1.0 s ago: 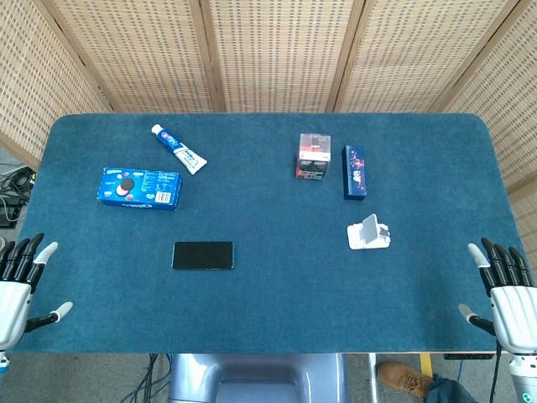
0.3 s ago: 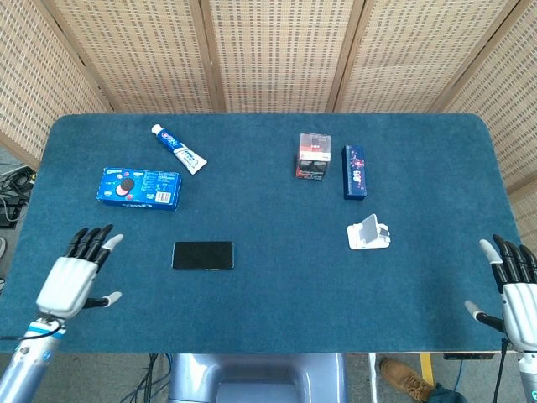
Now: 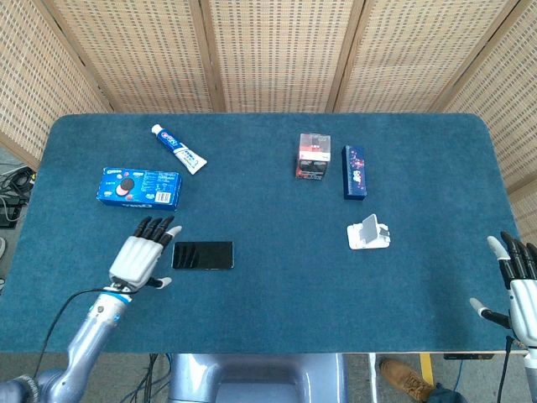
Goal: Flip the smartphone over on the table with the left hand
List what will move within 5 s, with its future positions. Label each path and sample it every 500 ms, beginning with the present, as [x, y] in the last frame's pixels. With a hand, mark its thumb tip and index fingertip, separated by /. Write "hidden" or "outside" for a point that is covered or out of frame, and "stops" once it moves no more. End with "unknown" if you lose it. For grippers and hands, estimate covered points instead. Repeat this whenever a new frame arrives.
smartphone with turquoise back: [203, 255] [203, 255] [203, 255] [203, 255] [203, 256] [211, 255] [232, 251] [250, 250] [243, 253] [220, 260] [211, 264]
left hand: [169, 280]/[180, 228] [206, 273]/[216, 232] [216, 269]/[224, 232] [222, 270]/[229, 235] [223, 271]/[229, 237] [229, 270]/[236, 236] [246, 266]/[252, 230] [257, 263]/[261, 226] [240, 265]/[241, 228] [203, 271]/[200, 227] [184, 275]/[173, 217]

